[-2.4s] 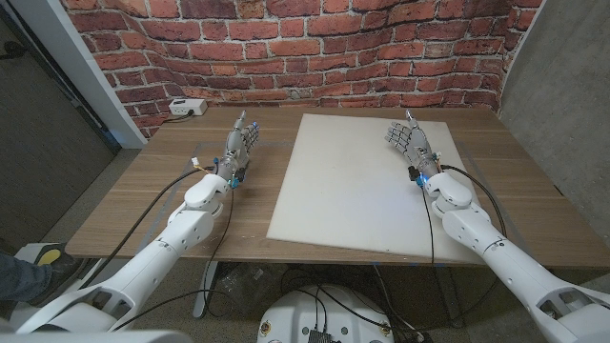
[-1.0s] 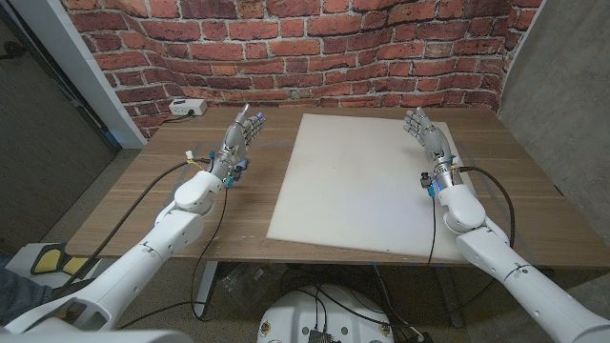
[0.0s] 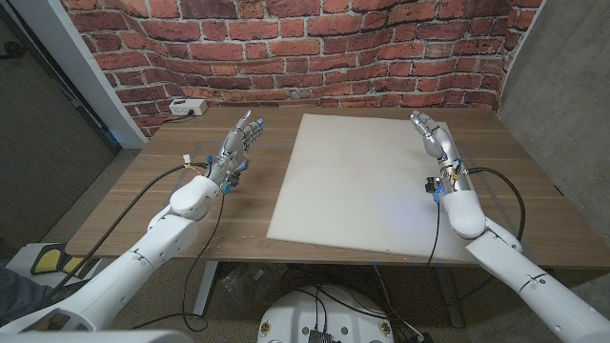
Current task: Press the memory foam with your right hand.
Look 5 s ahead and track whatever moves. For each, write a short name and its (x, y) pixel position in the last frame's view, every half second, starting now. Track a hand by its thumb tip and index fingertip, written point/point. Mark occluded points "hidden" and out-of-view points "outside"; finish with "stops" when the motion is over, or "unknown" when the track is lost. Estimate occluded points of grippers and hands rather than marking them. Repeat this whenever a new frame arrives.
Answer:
left robot hand: (250, 111)/(261, 121) (247, 113)/(258, 122) (245, 114)/(256, 123) (244, 116)/(254, 124) stops
right robot hand: (416, 112)/(411, 116) (408, 119)/(411, 117) (400, 126)/(411, 118) (395, 133)/(409, 122) (391, 139)/(405, 128) (389, 146)/(403, 133) (387, 152)/(401, 138) (387, 158)/(401, 145) (389, 164)/(401, 150) (390, 169)/(403, 157) (390, 171)/(403, 158)

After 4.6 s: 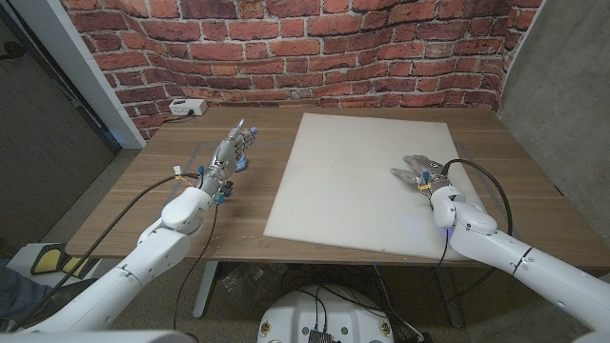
right robot hand: (391, 171)/(403, 158) (390, 171)/(403, 158) (390, 170)/(402, 158) (389, 169)/(402, 158) (389, 169)/(401, 158) (389, 170)/(401, 158) (392, 171)/(404, 160) (392, 171)/(404, 160) (393, 165)/(404, 154) (393, 155)/(403, 143) (393, 146)/(404, 132)

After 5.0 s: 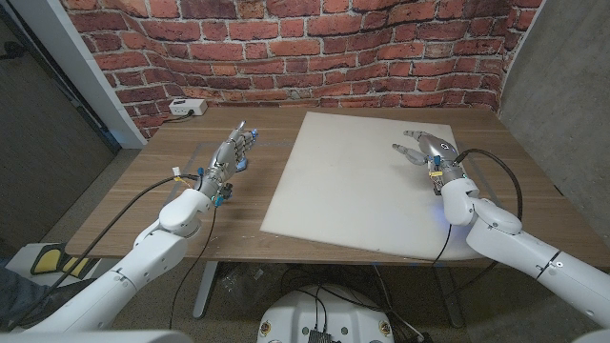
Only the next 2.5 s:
right robot hand: (393, 146)/(404, 132) (393, 136)/(403, 127) (394, 129)/(402, 122) (398, 124)/(400, 120) (403, 118)/(398, 119) (408, 113)/(396, 117)

